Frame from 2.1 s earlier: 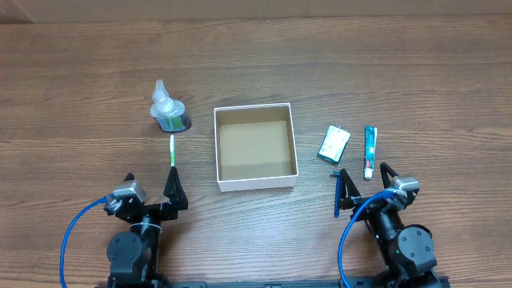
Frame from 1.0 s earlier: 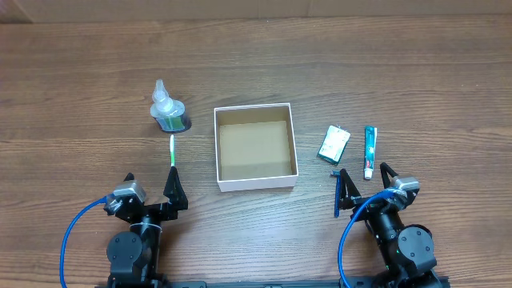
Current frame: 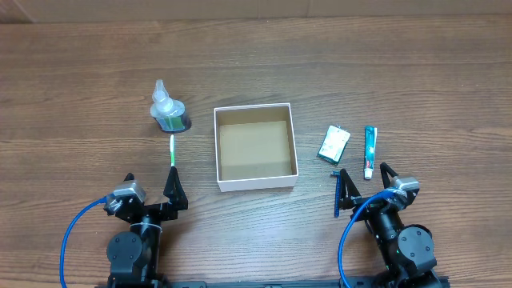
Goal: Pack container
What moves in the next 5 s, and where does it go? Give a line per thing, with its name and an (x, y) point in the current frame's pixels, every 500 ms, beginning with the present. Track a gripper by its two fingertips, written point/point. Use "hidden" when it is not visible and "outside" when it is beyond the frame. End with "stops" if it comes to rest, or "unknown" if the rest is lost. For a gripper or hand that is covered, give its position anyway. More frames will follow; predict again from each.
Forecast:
robot's right gripper: (344, 171)/(382, 165) (344, 171)/(382, 165) (344, 171)/(382, 165) (344, 171)/(382, 165) (344, 171)/(382, 165) (344, 171)/(382, 165) (343, 171)/(381, 165) (363, 153)/(410, 152) (305, 136)/(344, 135) (321, 126)/(352, 141) (324, 135)/(355, 148)

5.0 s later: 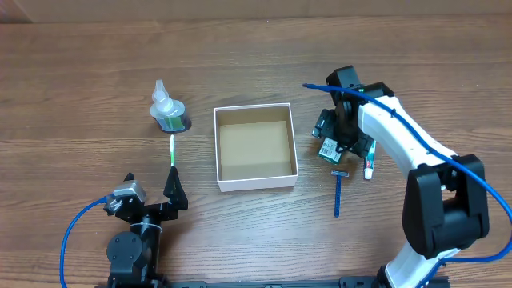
green and white soap packet: (334, 145) (334, 145) (338, 143) (305, 125) (268, 132) (269, 143) (279, 146) stops
robot's right gripper: (323, 135)/(354, 148) (321, 142)/(347, 151) (336, 150)/(354, 155) (275, 123)/(296, 122) (256, 134)/(275, 132) (249, 145)/(283, 140) (267, 126)/(310, 123) (375, 117)/(417, 131) (353, 160)/(387, 171) (352, 149)/(382, 155) (355, 153)/(376, 156)

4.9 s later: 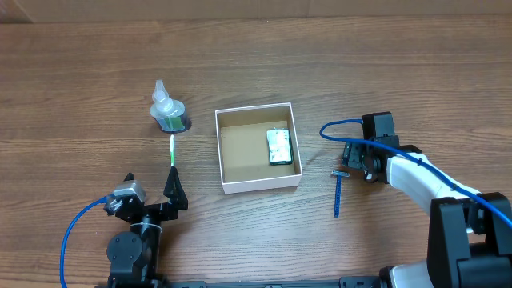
teal toothpaste tube: (370, 152) (370, 154) (340, 147) (288, 134) (263, 137) (255, 150) (246, 164) stops
robot's right gripper: (351, 153)/(379, 157) (368, 158)/(374, 159) (355, 129)/(361, 130) (270, 130)/(277, 128) (254, 147)/(291, 138) (309, 140)/(310, 140) (311, 152)/(311, 152) (303, 164)/(303, 164) (298, 167)/(300, 167) (334, 172)/(351, 174) (332, 188)/(352, 191)

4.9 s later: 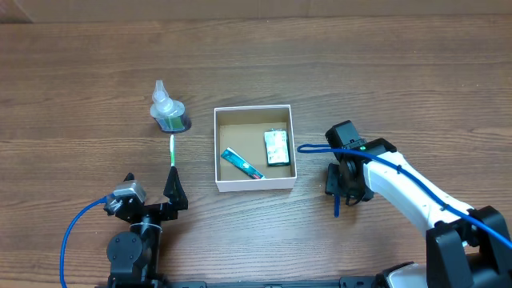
blue razor: (338, 193) (338, 193) (342, 190) (306, 166) (271, 143) (265, 150) (259, 156) (254, 161) stops
robot's left gripper: (134, 174)/(173, 169) (135, 174)/(173, 169) (134, 174)/(173, 169) (135, 174)/(173, 169) (135, 174)/(173, 169) (134, 174)/(173, 169) (134, 174)/(173, 169) (137, 174)/(175, 169) (152, 174)/(191, 186) (120, 107)/(168, 94) (131, 99)/(172, 91)
robot's right gripper: (334, 188)/(353, 191) (337, 191)/(346, 192) (342, 189)/(344, 189) (303, 134)/(306, 134) (267, 139)/(269, 139) (257, 153)/(292, 146) (366, 123)/(414, 136) (377, 121)/(424, 137) stops

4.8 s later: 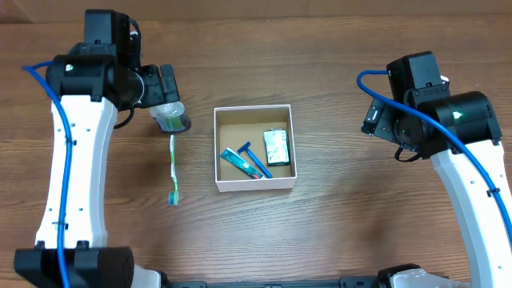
blue razor: (255, 160) (255, 160) (255, 160) (255, 160) (255, 160) (255, 160) (255, 160) (255, 161) (255, 156) (256, 148) (255, 146)
clear pump bottle: (170, 110) (170, 110) (169, 114) (169, 119) (188, 111) (235, 120) (241, 124) (240, 125) (239, 127) (238, 130) (237, 132)
green and white toothbrush: (173, 170) (173, 170) (173, 178) (173, 188) (173, 188) (173, 188) (173, 188) hidden hidden hidden hidden
robot's left gripper: (130, 100)/(174, 89) (139, 98)/(177, 91) (155, 100)/(174, 96) (161, 97)/(169, 95) (169, 66)/(178, 65) (231, 91)/(241, 91) (233, 101)/(242, 100) (235, 92)/(244, 92) (232, 106)/(247, 105) (232, 112)/(244, 112) (226, 114)/(236, 113)

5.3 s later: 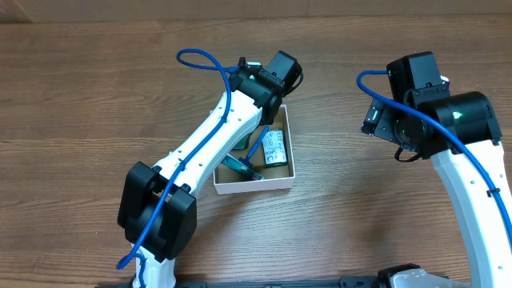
green and white toothbrush: hidden hidden hidden (173, 188) (173, 188) (173, 188) (173, 188) (173, 188) (171, 184) (168, 174) (222, 152)
robot's left gripper: (235, 113)/(246, 113) (237, 102)/(245, 102) (228, 109)/(238, 109) (206, 105)/(245, 101) (158, 162)/(206, 149) (151, 197)/(192, 179) (152, 194)/(187, 181) (157, 198)/(193, 189) (175, 189)/(177, 189) (166, 168)/(167, 168) (226, 134)/(226, 134)

